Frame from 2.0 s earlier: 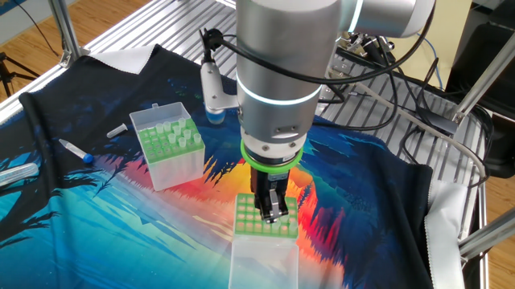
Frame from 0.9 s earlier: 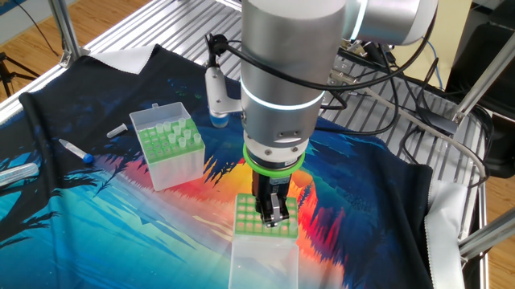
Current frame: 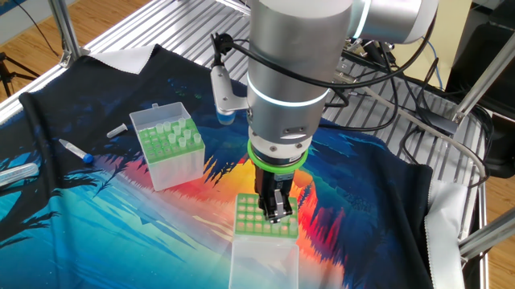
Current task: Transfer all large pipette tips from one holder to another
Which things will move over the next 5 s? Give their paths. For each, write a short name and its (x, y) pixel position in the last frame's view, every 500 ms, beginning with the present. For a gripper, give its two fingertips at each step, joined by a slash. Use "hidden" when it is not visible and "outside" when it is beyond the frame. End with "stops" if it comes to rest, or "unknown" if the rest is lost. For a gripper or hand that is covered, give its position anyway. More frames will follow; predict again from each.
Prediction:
clear large pipette tip: hidden hidden (267, 227) (267, 223) (270, 214) (272, 200) (270, 188) (262, 182) (244, 180) (221, 183) (197, 187)
gripper: (270, 217)/(267, 209) (270, 220)/(267, 211) (270, 216)/(268, 212) (270, 211)/(269, 207) (272, 200)/(271, 195) (277, 184)/(276, 180) (278, 170)/(276, 165) (272, 159)/(270, 155) (252, 158)/(248, 154) (223, 164)/(220, 160) (199, 165)/(195, 162)

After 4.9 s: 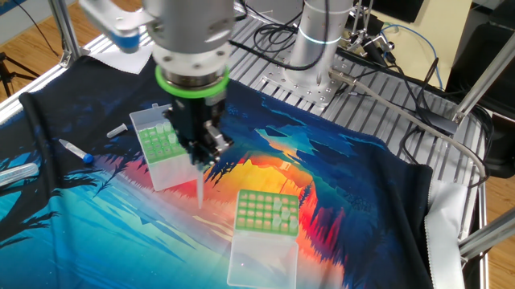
clear large pipette tip: (200, 187) (188, 185) (172, 182) (171, 181) (170, 180) (170, 180) (169, 179) (164, 159) (159, 134) (155, 119) (154, 115)
gripper: (199, 165)/(195, 162) (184, 163)/(180, 160) (169, 159)/(165, 156) (167, 159)/(163, 156) (168, 159)/(164, 156) (166, 160)/(163, 157) (166, 160)/(163, 156) (161, 142)/(158, 138) (153, 110)/(150, 107) (150, 95)/(147, 92) (150, 93)/(147, 90)

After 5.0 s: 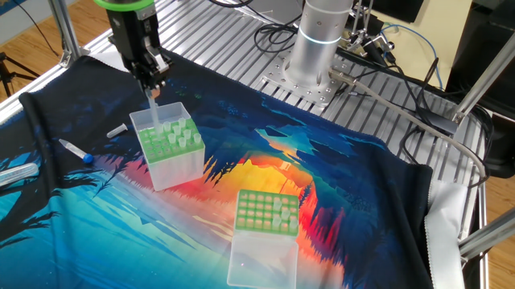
clear large pipette tip: (154, 115) (156, 112) (158, 110) (159, 112) (160, 115) (160, 119) (161, 123) (162, 131) (163, 141) stops
gripper: (149, 93)/(146, 90) (155, 92)/(151, 89) (154, 90)/(151, 87) (156, 90)/(152, 87) (156, 94)/(153, 92) (158, 100)/(154, 97) (158, 103)/(155, 101) (159, 104)/(155, 100) (162, 105)/(156, 100) (176, 108)/(176, 108) (202, 126)/(202, 126)

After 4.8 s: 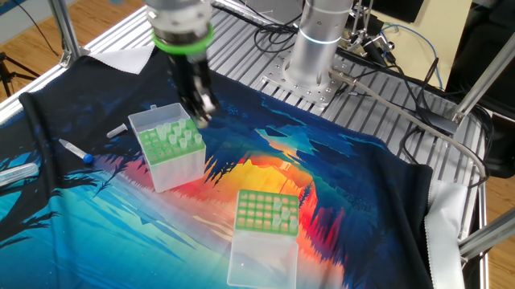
gripper: (202, 126)/(202, 126) (210, 133)/(210, 133) (210, 134)/(210, 134) (210, 133)/(210, 133) (211, 133)/(211, 133) (226, 158)/(226, 158) (242, 174)/(242, 174) (257, 182)/(257, 182) (266, 187)/(266, 187) stops

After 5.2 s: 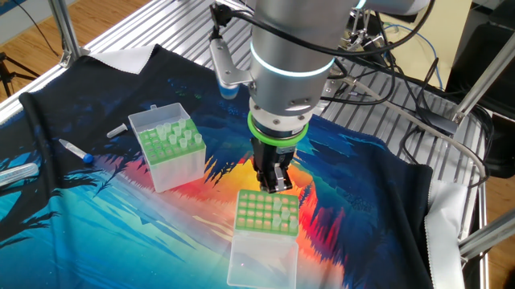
gripper: (266, 187)/(266, 187) (266, 187)/(266, 187) (269, 190)/(269, 190) (274, 208)/(274, 208) (275, 220)/(273, 215) (275, 217)/(273, 212) (275, 218)/(273, 213) (275, 218)/(273, 213) (281, 220)/(278, 211) (284, 220)/(281, 210) (283, 225)/(280, 216)

